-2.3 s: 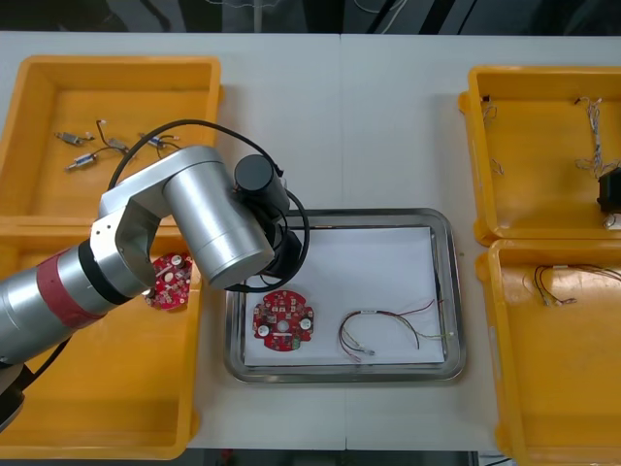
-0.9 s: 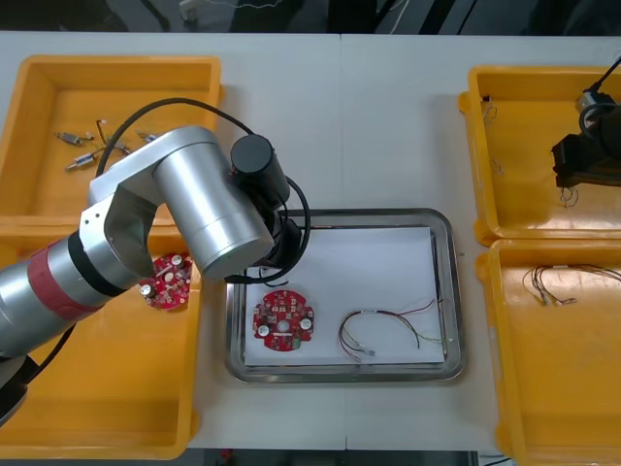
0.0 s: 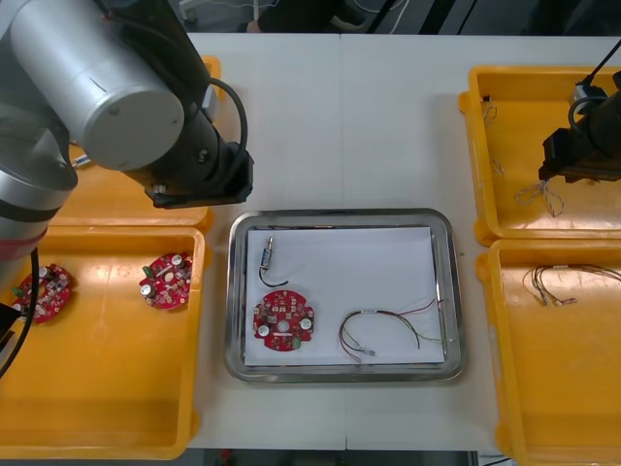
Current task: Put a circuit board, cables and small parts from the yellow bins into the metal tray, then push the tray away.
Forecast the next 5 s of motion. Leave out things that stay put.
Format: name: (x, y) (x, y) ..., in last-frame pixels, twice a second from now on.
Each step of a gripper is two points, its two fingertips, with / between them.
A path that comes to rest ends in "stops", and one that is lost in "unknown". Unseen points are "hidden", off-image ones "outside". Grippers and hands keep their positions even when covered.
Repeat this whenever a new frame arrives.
thin white twisted cable: (556, 187) (556, 186) (556, 186) (556, 186) (556, 186) (556, 186) (556, 186) (553, 184) (548, 180) (542, 176) (570, 165)
left gripper: (199, 201)/(241, 197) (140, 183)/(183, 173) (111, 172)/(150, 156) (113, 160)/(147, 140) (122, 147)/(150, 121) (141, 152)/(165, 124) (159, 169)/(182, 141) (165, 177)/(187, 150) (166, 180)/(188, 154) (168, 184)/(189, 158) (170, 181)/(186, 162)
right gripper: (541, 176)/(570, 181) (544, 164)/(580, 172) (561, 141)/(597, 154) (573, 140)/(609, 159) (564, 140)/(596, 162) (552, 144)/(580, 168) (540, 158)/(567, 181) (537, 164)/(559, 184) (539, 162)/(554, 176) (540, 161)/(548, 168) (568, 149)/(576, 155)

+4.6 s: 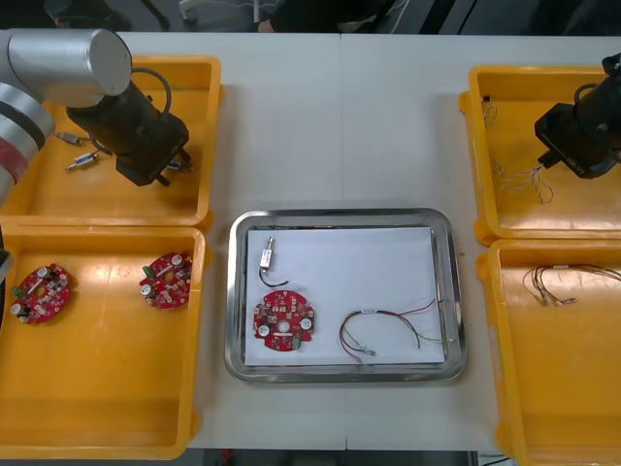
small silver solenoid with black lead: (174, 162) (172, 163) (172, 162) (169, 153) (162, 138) (149, 125) (149, 116) (165, 117) (169, 133) (174, 141) (176, 144)
thin white twisted cable: (541, 175) (577, 163) (605, 155) (606, 157) (578, 167) (506, 216) (442, 226) (401, 234) (385, 249) (386, 255) (387, 257)
left gripper: (168, 184)/(189, 159) (171, 180)/(186, 162) (173, 175)/(184, 162) (171, 167)/(182, 154) (166, 153)/(177, 140) (152, 142)/(163, 127) (148, 132)/(163, 120) (156, 130)/(176, 121) (157, 144)/(178, 140) (162, 149)/(182, 146) (164, 150)/(184, 149)
right gripper: (540, 160)/(547, 167) (575, 146)/(584, 152) (604, 132)/(612, 139) (603, 134)/(609, 141) (569, 157)/(577, 165) (500, 218)/(508, 224) (440, 234)/(449, 238) (399, 242)/(408, 244) (382, 257)/(391, 258) (383, 263)/(392, 265) (377, 263)/(401, 269)

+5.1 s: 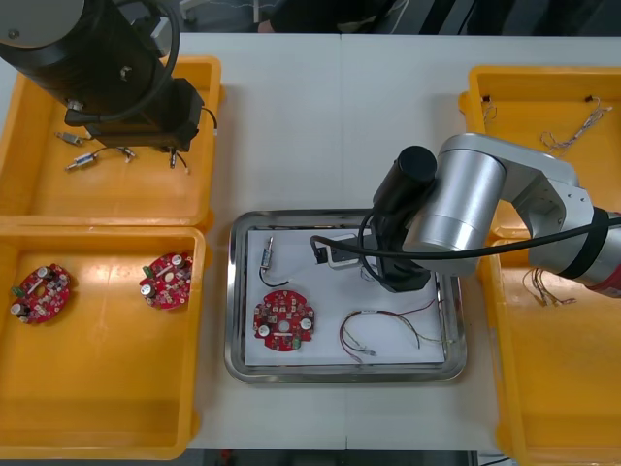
small silver solenoid with black lead: (176, 144) (176, 144) (176, 144) (176, 144) (184, 155) (226, 187) (268, 217) hidden hidden hidden hidden
left gripper: (164, 150)/(184, 149) (164, 150)/(184, 149) (164, 150)/(184, 149) (164, 151)/(185, 149) (174, 161)/(194, 160) (215, 194)/(235, 193) (259, 222)/(277, 222) (280, 237)/(296, 237) (285, 244)/(300, 244) (287, 249)/(302, 249) (279, 249)/(310, 249)
right gripper: (374, 262)/(406, 270) (398, 263)/(434, 270) (444, 266)/(485, 277) (517, 231)/(554, 253) outside outside outside outside outside outside outside

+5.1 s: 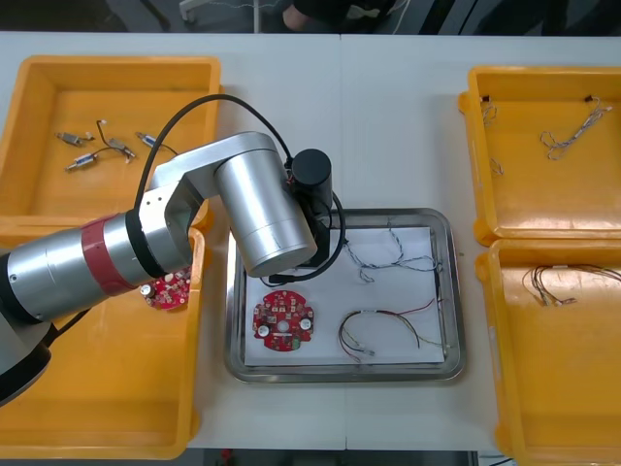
left gripper: (278, 249)/(311, 249) (271, 233)/(307, 232) (201, 205)/(242, 195) (132, 211)/(175, 205) (57, 217)/(101, 207) (21, 226)/(65, 217) (5, 234)/(48, 227) (2, 239)/(45, 232) stops
right gripper: outside outside (577, 278)/(619, 304) (474, 307)/(512, 330) (417, 330)/(438, 357) (383, 353)/(393, 384) (358, 366)/(361, 398) (349, 367)/(349, 397) (349, 372)/(349, 396) (349, 374)/(349, 388) (349, 371)/(349, 379)

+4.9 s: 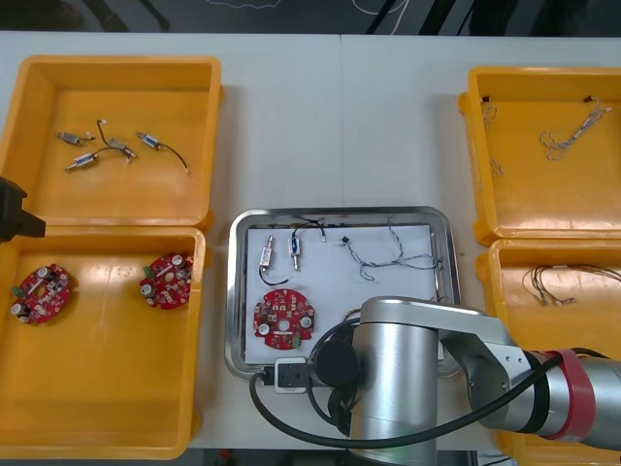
metal tray lined with white paper: (344, 292) (342, 274) (345, 246) (345, 216) (344, 186) (346, 158) (359, 138) (364, 125) (359, 121) (356, 114) (354, 111)
round red circuit board: (283, 318) (282, 302) (285, 275) (287, 241) (288, 212) (292, 185) (307, 164) (312, 148) (307, 142) (302, 136) (300, 133)
multicoloured wire harness: (387, 325) (384, 312) hidden hidden hidden hidden (397, 168) (400, 156) (394, 152) (390, 146) (388, 143)
small silver solenoid with black lead: (267, 258) (266, 244) (269, 219) (272, 189) (270, 164) (272, 141) (287, 119) (296, 103) (293, 98) (289, 92) (287, 88)
small silver solenoid with black lead: (296, 243) (294, 228) (297, 204) (300, 175) (297, 149) (298, 125) (313, 105) (322, 91) (318, 86) (315, 81) (314, 78)
thin white twisted cable: (388, 254) (385, 239) (387, 213) (389, 189) hidden hidden hidden hidden hidden hidden (393, 92)
right gripper: (349, 375)/(349, 382) (350, 353)/(350, 361) (352, 322)/(352, 330) (353, 287)/(353, 294) (355, 254)/(355, 262) (359, 223)/(360, 231) (369, 200)/(370, 208) (371, 186)/(371, 194) (365, 181)/(365, 191) (361, 171)/(361, 188) (360, 164)/(360, 186)

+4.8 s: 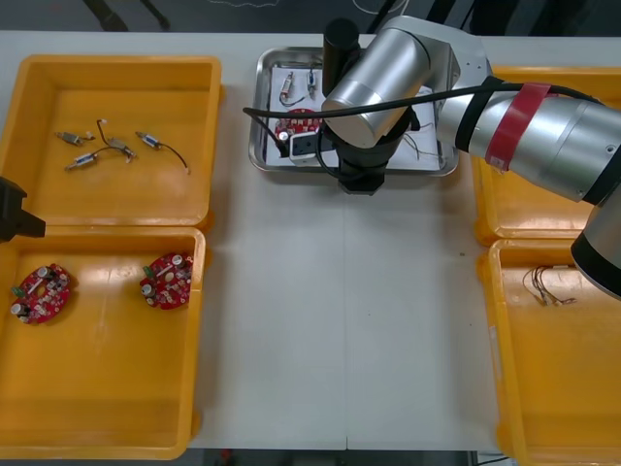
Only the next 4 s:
right gripper: (359, 165)/(359, 186) (361, 162)/(361, 185) (363, 160)/(363, 183) (423, 171)/(422, 193) (517, 175)/(509, 195) outside outside outside outside

